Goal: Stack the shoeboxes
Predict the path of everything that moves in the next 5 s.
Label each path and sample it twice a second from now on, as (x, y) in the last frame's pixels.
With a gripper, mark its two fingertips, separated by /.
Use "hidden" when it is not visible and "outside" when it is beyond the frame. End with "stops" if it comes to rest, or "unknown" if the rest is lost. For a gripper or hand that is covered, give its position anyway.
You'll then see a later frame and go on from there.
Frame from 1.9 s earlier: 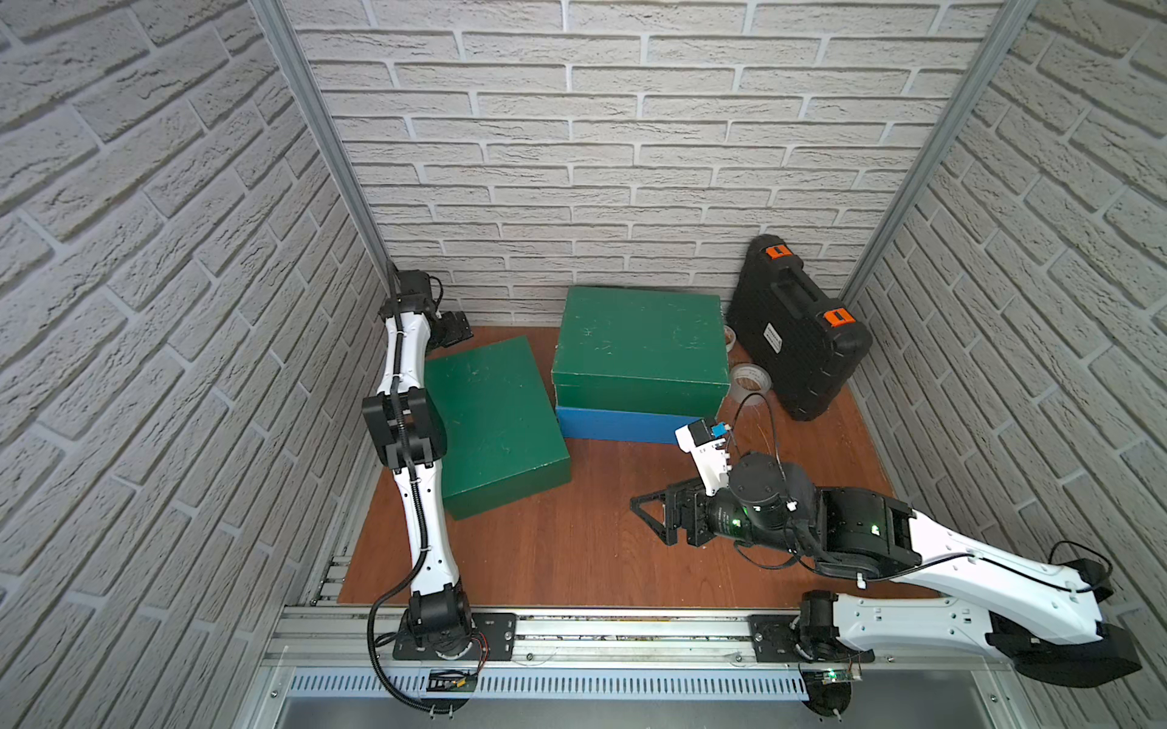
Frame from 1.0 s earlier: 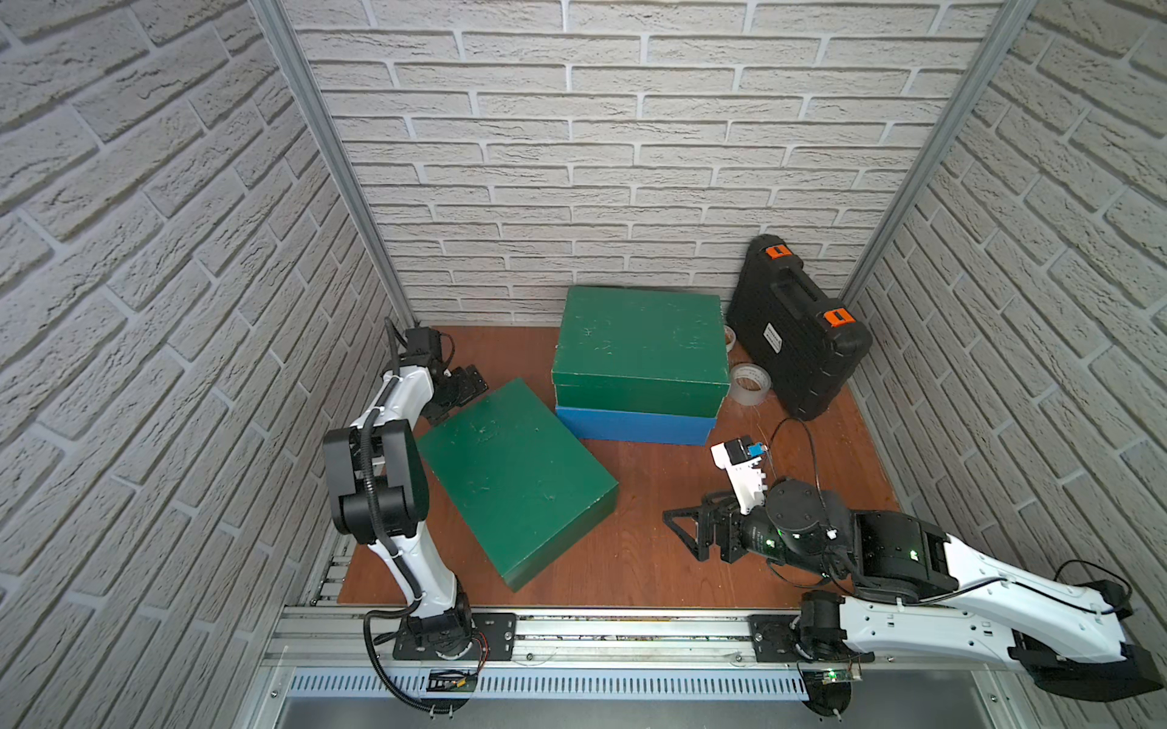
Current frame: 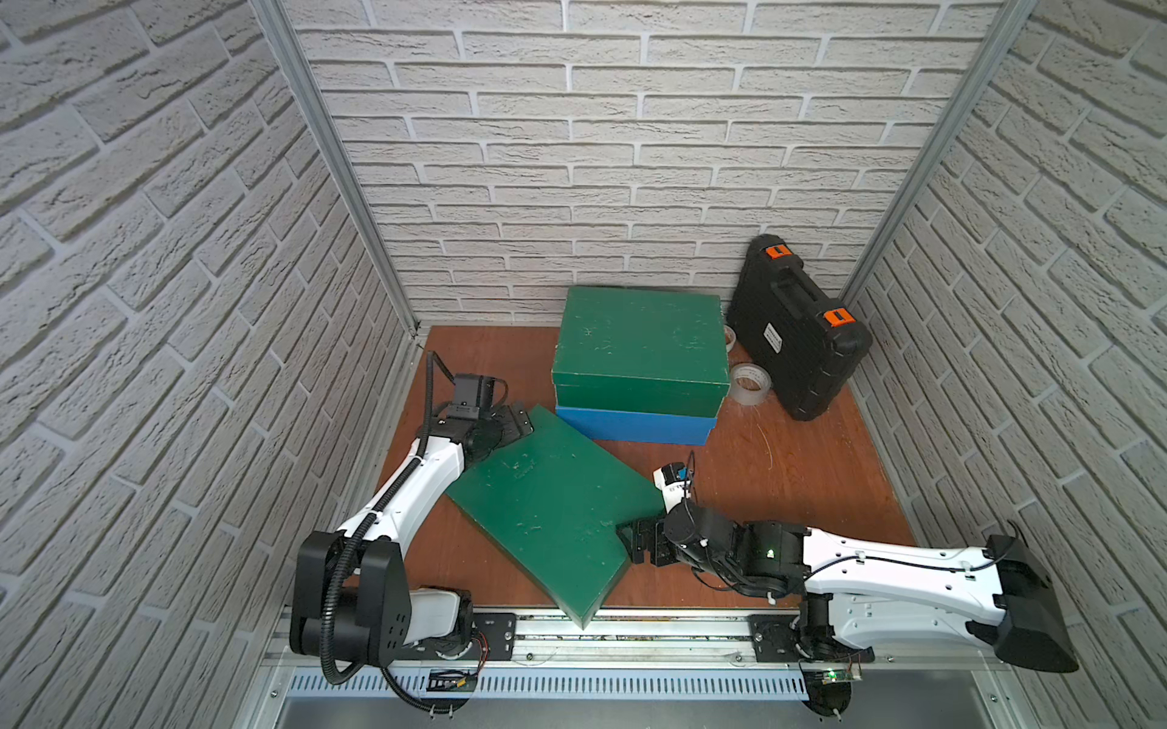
large green shoebox: (558, 508) (576, 505) (606, 506) (615, 507) (614, 505) (622, 492) (640, 467) (657, 430) (663, 372) (661, 345) (661, 333)
robot's left gripper: (489, 440)/(528, 420) (502, 445)/(541, 426) (522, 461)/(563, 447) (521, 482)/(556, 465) (535, 482)/(566, 465) (542, 461)/(575, 448) (545, 445)/(581, 434) (566, 380)/(606, 371) (584, 319)/(628, 308) (578, 308)/(617, 293) (577, 304)/(618, 287)
robot's right gripper: (618, 529)/(659, 522) (643, 493)/(684, 499) (685, 489)/(726, 498) (675, 522)/(713, 526) (662, 521)/(697, 527) (669, 517)/(708, 523) (691, 497)/(729, 505) (720, 456)/(760, 464) (730, 365)/(772, 385) (716, 319)/(750, 341) (716, 307)/(752, 329)

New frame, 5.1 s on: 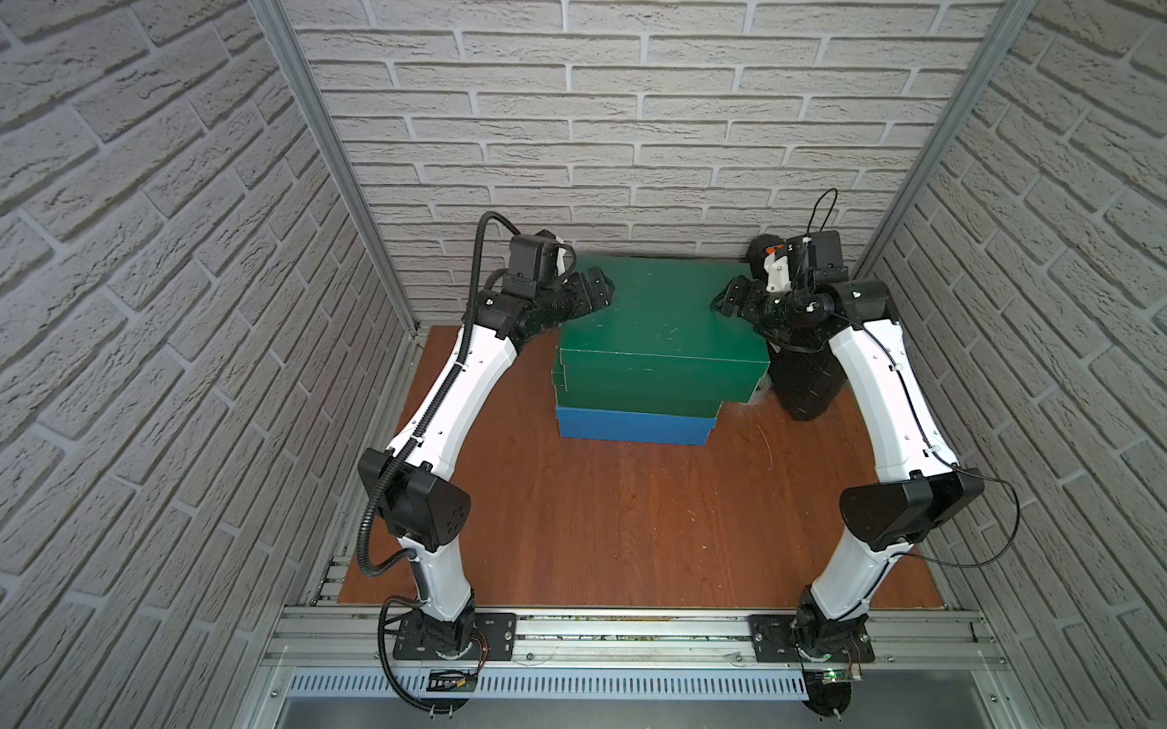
large green shoebox: (662, 332) (660, 330) (660, 330) (660, 330) (659, 322) (657, 316) (656, 315) (656, 315) (651, 314) stops
robot's left gripper: (575, 303)/(616, 286) (547, 297)/(589, 283) (542, 381)/(585, 383) (539, 378)/(585, 379) (522, 361)/(568, 359) (516, 356)/(561, 351) (488, 347)/(531, 337) (503, 305)/(527, 282) (519, 302)/(539, 279) (533, 304)/(553, 281) (551, 311)/(571, 291)
robot's right gripper: (714, 304)/(751, 326) (727, 292)/(769, 311) (792, 368)/(836, 386) (752, 385)/(790, 403) (729, 378)/(766, 395) (721, 373)/(759, 388) (784, 338)/(826, 358) (752, 295)/(787, 319) (715, 291)/(744, 314) (703, 289)/(733, 310) (717, 288)/(750, 310)

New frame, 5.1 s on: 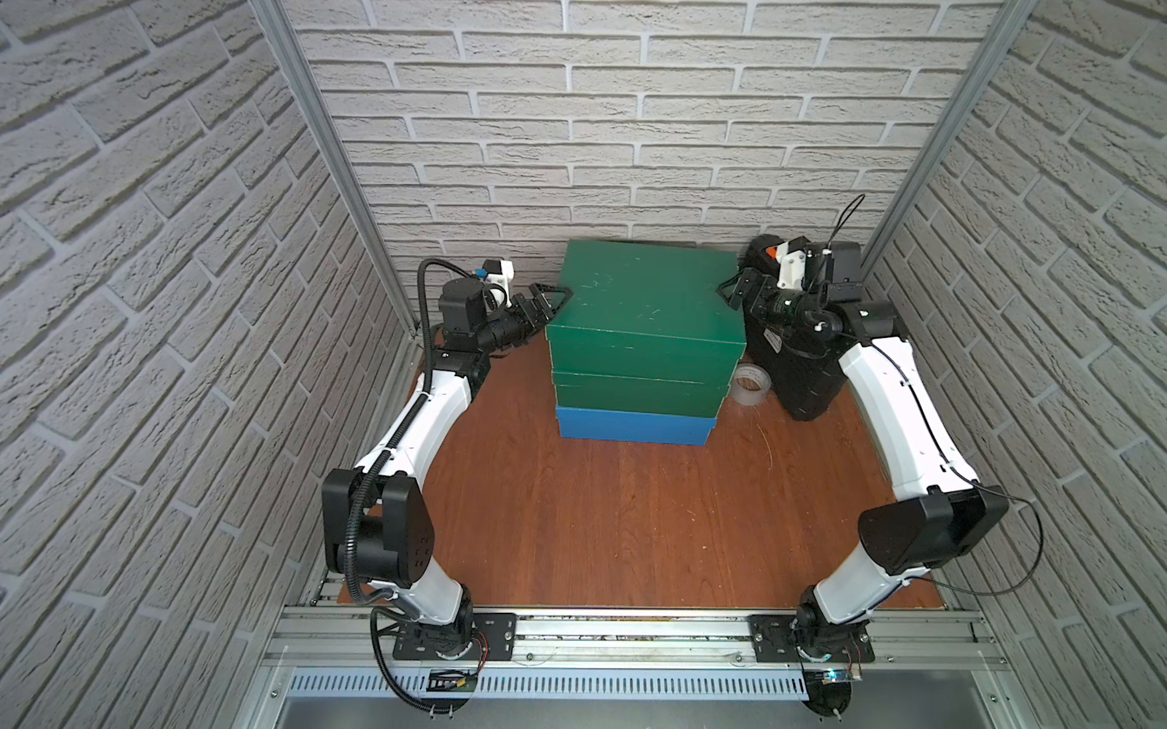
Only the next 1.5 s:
robot's left gripper: (550, 311)/(570, 292) (466, 349)/(501, 331) (427, 444)/(470, 431) (429, 438)/(473, 429)
robot's right gripper: (723, 288)/(758, 309) (792, 365)/(837, 388) (747, 459)/(790, 461) (739, 434)/(782, 434)

